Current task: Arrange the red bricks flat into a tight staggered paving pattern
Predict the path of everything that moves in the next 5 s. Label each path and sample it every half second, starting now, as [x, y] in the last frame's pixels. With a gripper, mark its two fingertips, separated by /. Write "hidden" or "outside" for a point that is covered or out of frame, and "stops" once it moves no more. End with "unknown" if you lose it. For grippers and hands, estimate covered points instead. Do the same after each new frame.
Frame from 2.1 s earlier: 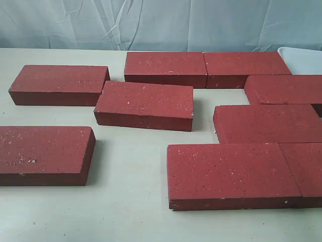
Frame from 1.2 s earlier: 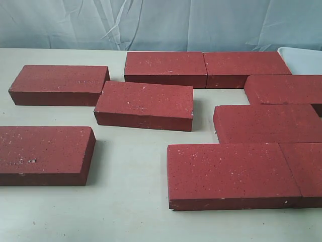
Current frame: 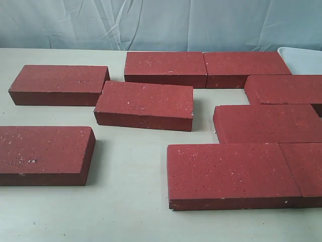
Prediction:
robot's left gripper: outside outside outside outside outside [24, 76]/[24, 76] [95, 82]/[95, 82] [144, 103]/[144, 103] [162, 118]/[162, 118] [167, 127]/[167, 127] [174, 114]/[174, 114]

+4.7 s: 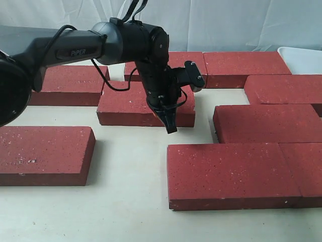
red brick: [146, 103] [148, 100] [147, 99] [146, 98] stops
robot's left gripper: [171, 121]/[171, 121] [172, 113]/[172, 113] [166, 115]/[166, 116] [160, 92]/[160, 92] [127, 100]/[127, 100] [131, 114]/[131, 114] [132, 109]/[132, 109] [135, 95]/[135, 95] [89, 74]/[89, 74] [81, 103]/[82, 103] [95, 103]/[95, 103]

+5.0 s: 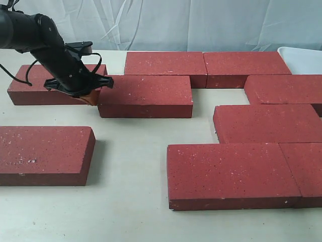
red brick: [145, 96] [155, 96] [166, 96] [177, 96] [201, 96] [205, 96] [207, 96] stops
robot's left gripper: [95, 103]/[95, 103] [105, 98]/[105, 98] [120, 95]/[120, 95] [130, 98]/[131, 98] [155, 97]/[155, 97] [160, 97]/[160, 97] [166, 96]/[166, 96] [163, 96]/[163, 96] [151, 97]/[151, 97] [128, 86]/[128, 86] [87, 79]/[87, 79]

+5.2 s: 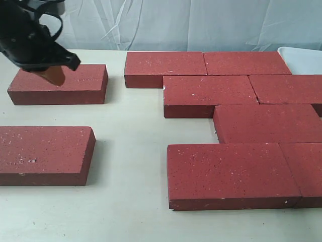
red brick: [36, 156] [36, 156] [36, 156] [41, 153] [67, 143] [98, 137] [106, 136] [109, 136] [111, 137] stops
robot's left gripper: [62, 81]/[62, 81] [31, 98]/[31, 98] [24, 143]/[25, 143] [39, 153]/[39, 153] [78, 143]/[78, 143] [114, 135]/[114, 135] [117, 136]/[117, 136] [129, 134]/[129, 134] [128, 127]/[129, 127] [134, 133]/[134, 133] [147, 169]/[147, 169]

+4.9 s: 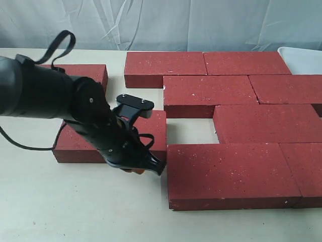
red brick: [111, 137] [111, 136] [111, 134] [111, 134] [111, 134] [113, 132] [116, 128] [115, 130] [112, 135] stops
robot's left gripper: [143, 169]/[143, 169] [149, 162]/[149, 162] [145, 166]/[145, 166] [55, 106]/[55, 106] [40, 129]/[41, 129] [62, 126]/[62, 126] [73, 115]/[73, 115] [67, 124]/[67, 124] [60, 128]/[61, 128] [58, 114]/[58, 114] [126, 131]/[127, 131]

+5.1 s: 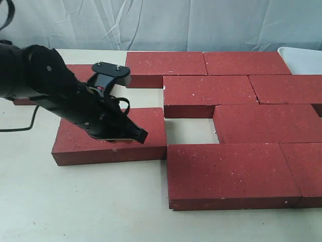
robot's left gripper: [132, 138]/[132, 138] [139, 148]/[139, 148] [138, 145]/[139, 145] [139, 111]/[139, 111] [31, 79]/[31, 79] outside outside [2, 72]/[2, 72] [15, 85]/[15, 85] [21, 110]/[21, 110] [39, 123]/[39, 123]
robot's right gripper: outside outside outside outside outside outside outside [321, 45]/[321, 45] [206, 75]/[206, 75] [143, 100]/[143, 100] [154, 117]/[154, 117]

